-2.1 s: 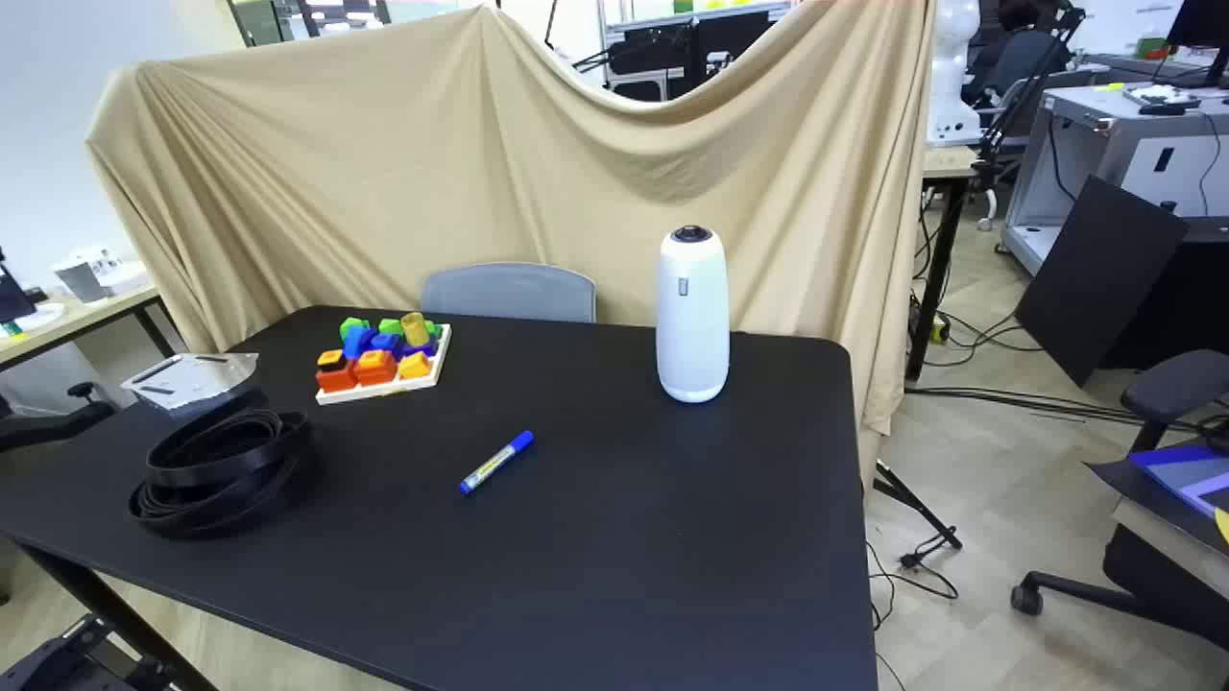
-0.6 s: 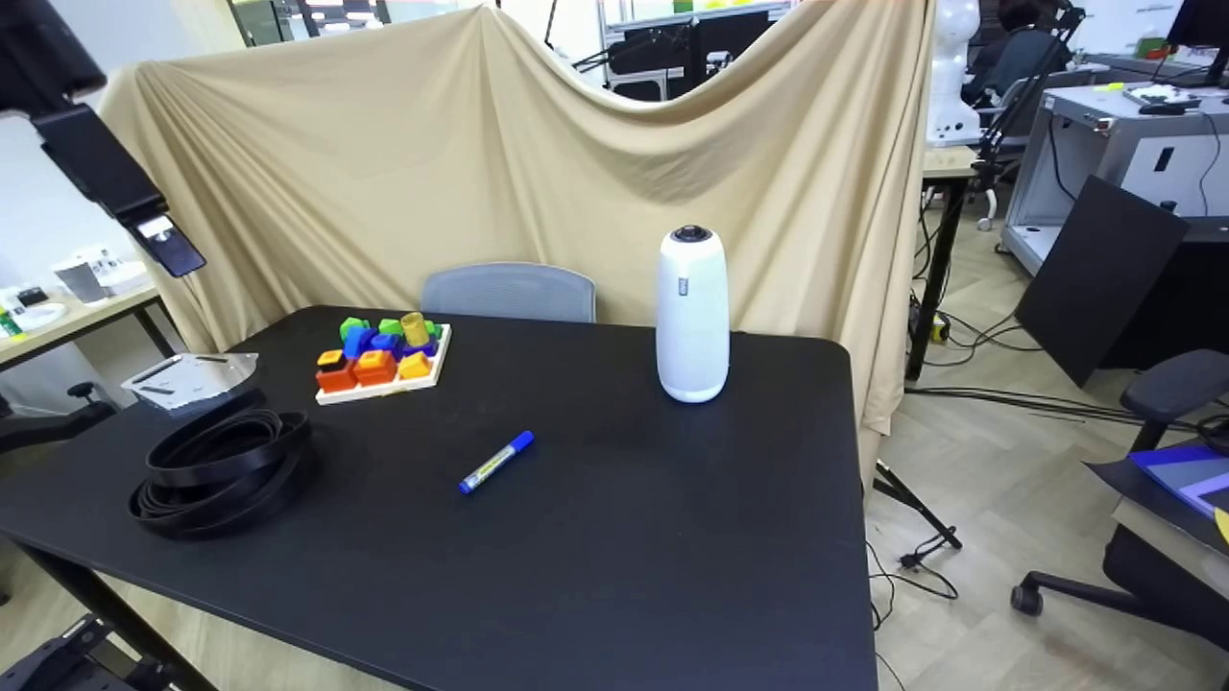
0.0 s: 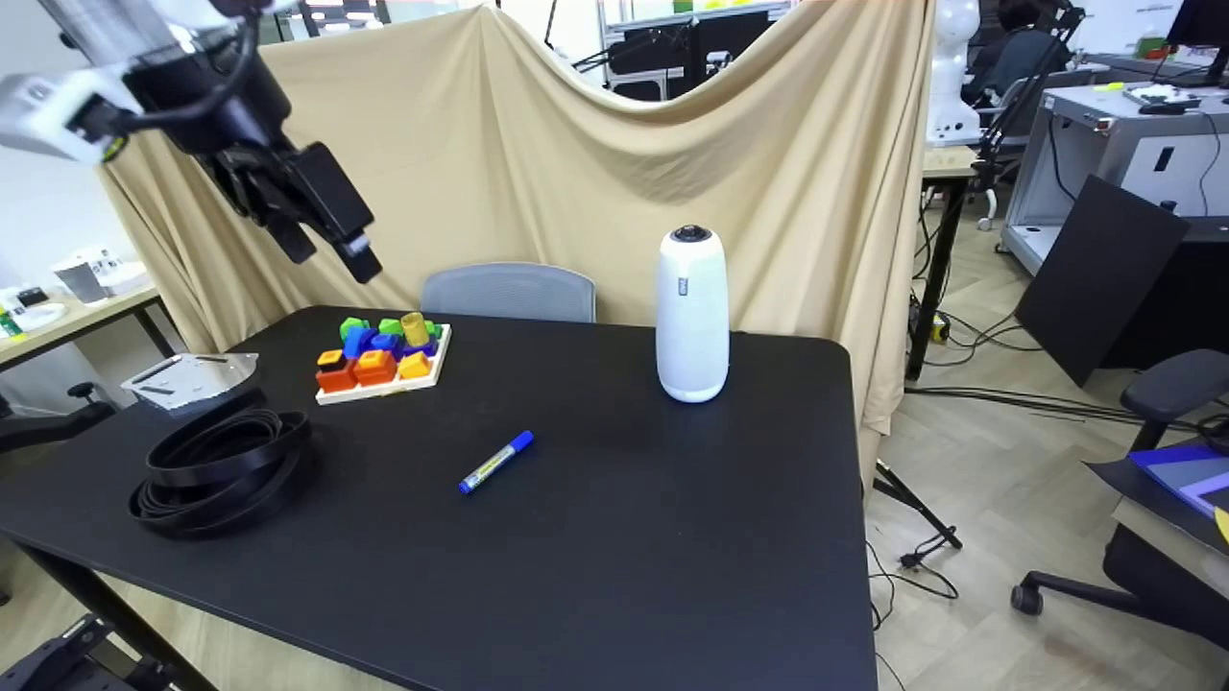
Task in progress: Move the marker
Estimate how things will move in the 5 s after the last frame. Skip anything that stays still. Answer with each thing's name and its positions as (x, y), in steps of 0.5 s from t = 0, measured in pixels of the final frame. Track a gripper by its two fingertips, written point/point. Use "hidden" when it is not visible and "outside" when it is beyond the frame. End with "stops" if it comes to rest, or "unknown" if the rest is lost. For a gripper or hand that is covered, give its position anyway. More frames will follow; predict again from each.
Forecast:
gripper: (371, 276)/(311, 258) (409, 334)/(345, 312) (418, 346)/(357, 323) (485, 392)/(434, 367) (509, 421)/(463, 398) (506, 443)/(464, 419) (505, 467)/(465, 441) (498, 474)/(475, 458) (487, 473)/(485, 472) (490, 477)/(482, 471) (500, 482)/(472, 461)

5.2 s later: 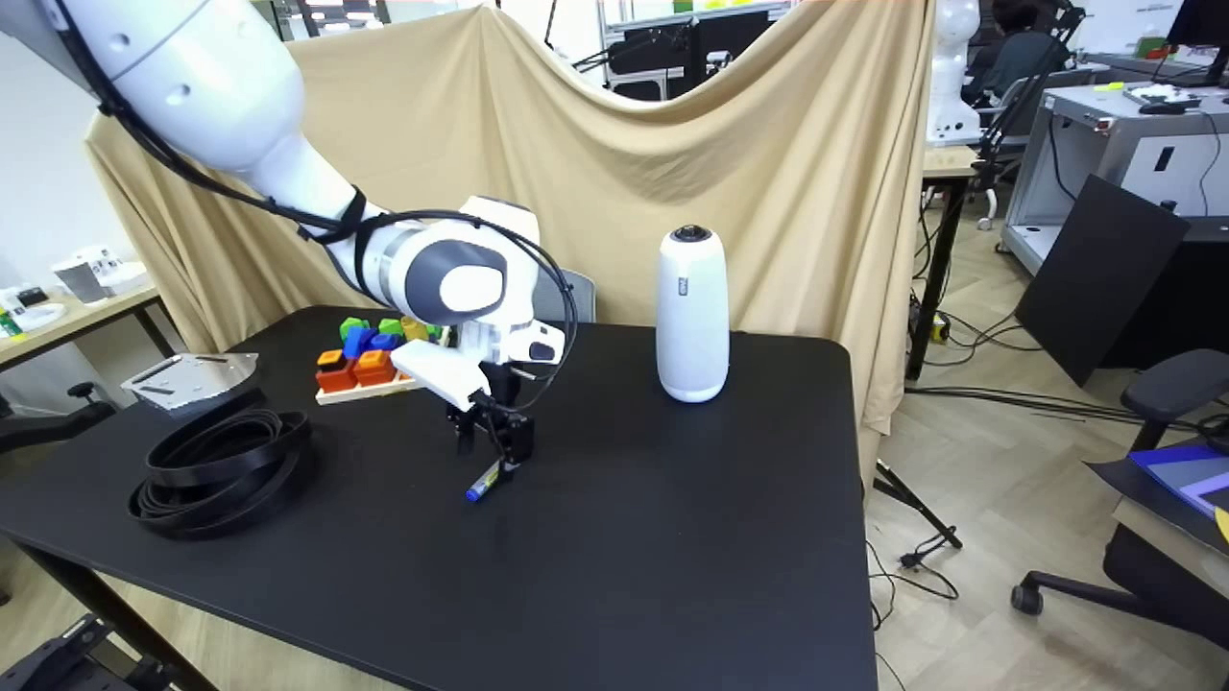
blue marker: (497, 470) (497, 469) (495, 468) (479, 447) (463, 426) (447, 408) (435, 425) (431, 434) stops
gripper: (504, 482)/(469, 456) (507, 488)/(468, 460) (499, 488)/(479, 474) (497, 483)/(488, 476) (483, 442)/(473, 437) (445, 422)/(434, 418) (431, 442)/(420, 438) (440, 444)/(410, 435) (462, 399)/(413, 396) (464, 388)/(416, 387) (464, 388)/(416, 387)

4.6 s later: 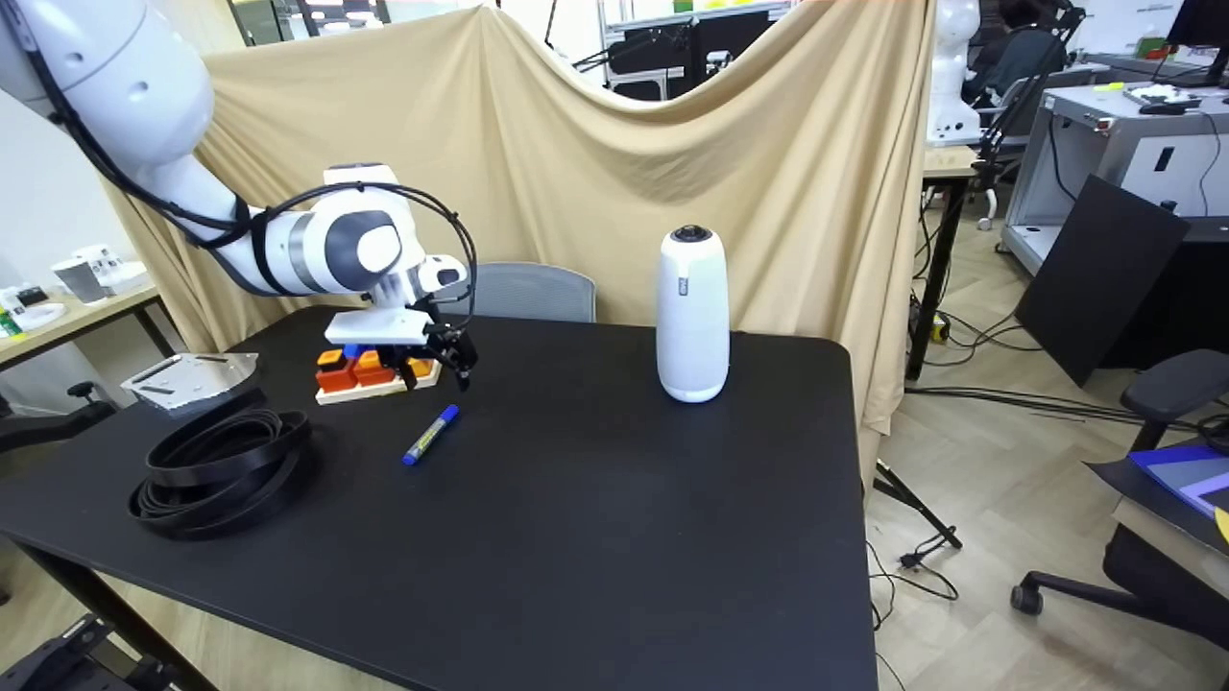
blue marker: (430, 436) (430, 436) (430, 436) (430, 436) (430, 436) (434, 431) (446, 450) (457, 479) (446, 497) stops
gripper: (464, 388)/(416, 386) (464, 389)/(416, 388) (459, 401)/(411, 400) (457, 416)/(412, 414) (446, 428)/(426, 427) (444, 422)/(433, 422) (459, 434)/(448, 433) (476, 475)/(465, 472) (462, 492)/(445, 486) (465, 487)/(424, 471) (469, 458)/(420, 444)

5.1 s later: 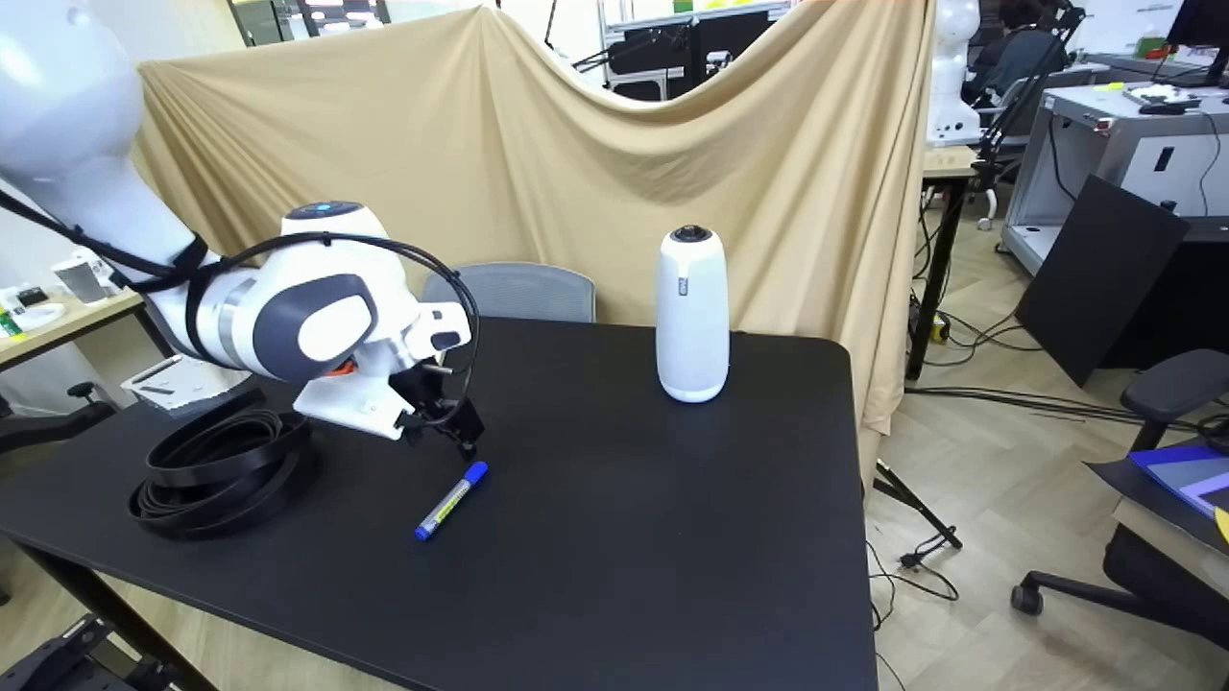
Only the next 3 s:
blue marker: (451, 501) (451, 501) (453, 496) (455, 487) (457, 479) (484, 428) (504, 419)
gripper: (470, 455)/(421, 442) (473, 467)/(423, 453) (471, 493)/(419, 478) (466, 501)/(435, 492) (466, 484)/(454, 481) (494, 427)/(482, 426) (515, 418)/(503, 416)

